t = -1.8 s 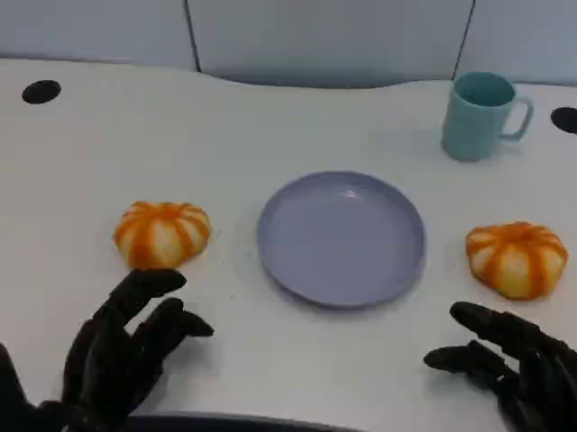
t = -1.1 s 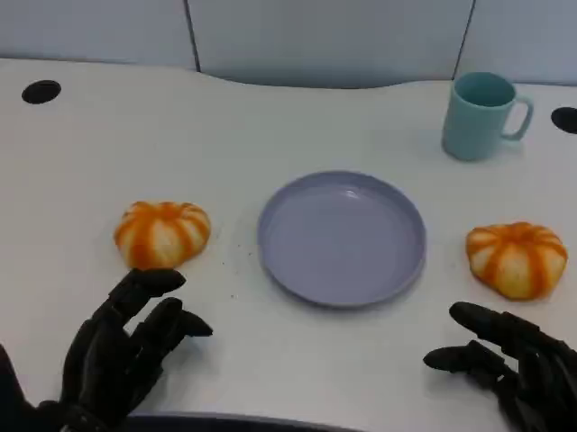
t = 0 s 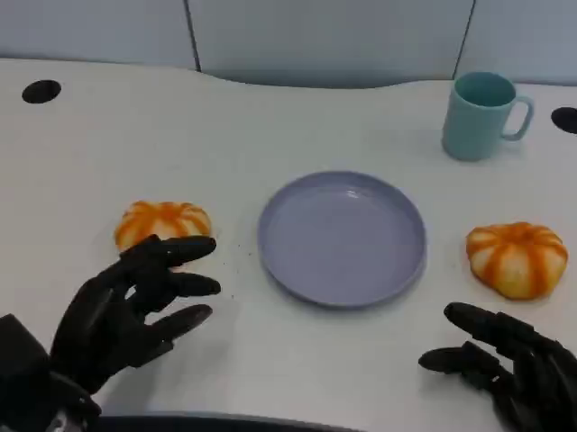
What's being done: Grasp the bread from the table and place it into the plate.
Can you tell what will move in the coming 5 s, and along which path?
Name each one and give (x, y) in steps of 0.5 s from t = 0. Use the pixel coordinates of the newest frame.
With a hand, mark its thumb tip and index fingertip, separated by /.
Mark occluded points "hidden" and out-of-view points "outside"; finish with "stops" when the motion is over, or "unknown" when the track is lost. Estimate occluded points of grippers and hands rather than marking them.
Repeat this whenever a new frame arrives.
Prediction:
hand on the left: (124, 286)/(215, 244) (173, 231)/(222, 201) (176, 228)/(217, 184) (178, 224)/(212, 167) (179, 226)/(203, 168) (177, 231)/(191, 181) (179, 237)/(187, 194) (183, 245)/(190, 205) (185, 249)/(192, 209) (186, 250)/(192, 212) (186, 252)/(192, 214)
hand on the right: (525, 353)/(444, 311) (523, 352)/(444, 309) (523, 351)/(444, 308) (524, 351)/(444, 307) (523, 351)/(444, 307) (522, 351)/(442, 308) (523, 351)/(443, 308) (524, 352)/(444, 309) (527, 355)/(446, 312) (530, 358)/(448, 315) (533, 361)/(450, 318)

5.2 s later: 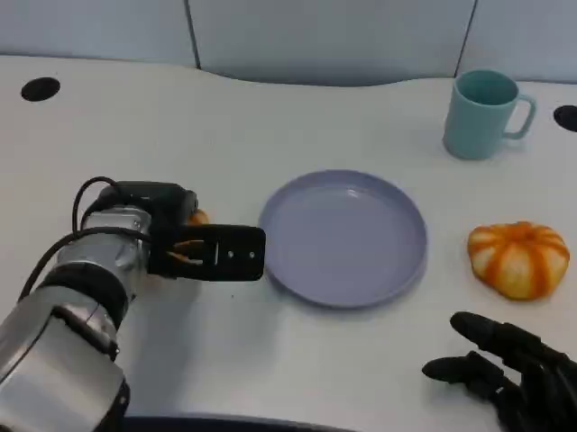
orange striped bread roll: (163, 242) (161, 247) (159, 251) (158, 250) (162, 242) (186, 211) (220, 168) (257, 150) (298, 171) (323, 197) (329, 211)
hand on the left: (187, 253)/(192, 215) (184, 256)/(189, 219) (182, 259)/(186, 222) (184, 254)/(186, 219) (194, 239)/(185, 205) (213, 212)/(204, 176) (236, 179)/(238, 140) (266, 168)/(276, 129) (304, 189)/(320, 154) (327, 215)/(349, 183) (334, 228)/(357, 196)
hand on the right: (534, 363)/(451, 320) (536, 366)/(453, 321) (538, 368)/(455, 323) (538, 369)/(455, 324) (538, 367)/(455, 322) (536, 365)/(454, 320) (535, 364)/(453, 318) (532, 363)/(449, 317) (527, 362)/(444, 317) (522, 363)/(438, 319) (520, 366)/(435, 322)

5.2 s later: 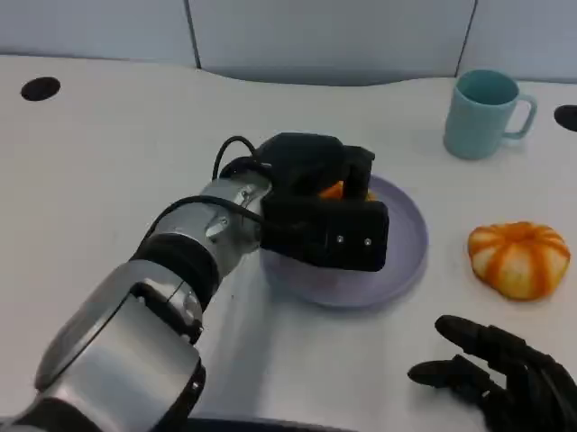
orange striped bread roll: (329, 212) (318, 242) (317, 248) stops
hand on the left: (334, 229)/(358, 197) (337, 228)/(374, 194) (335, 205)/(385, 176) (303, 177)/(364, 145) (264, 148)/(335, 112) (197, 133)/(289, 90) (146, 166)/(245, 114) (127, 219)/(220, 169) (121, 270)/(202, 228) (119, 310)/(193, 272) (122, 327)/(202, 283)
hand on the right: (520, 366)/(435, 323) (519, 366)/(435, 322) (520, 365)/(436, 321) (521, 364)/(437, 321) (522, 364)/(437, 321) (522, 364)/(438, 320) (522, 364)/(438, 320) (522, 363)/(438, 320) (521, 361)/(437, 319) (523, 359)/(439, 318) (526, 356)/(443, 316)

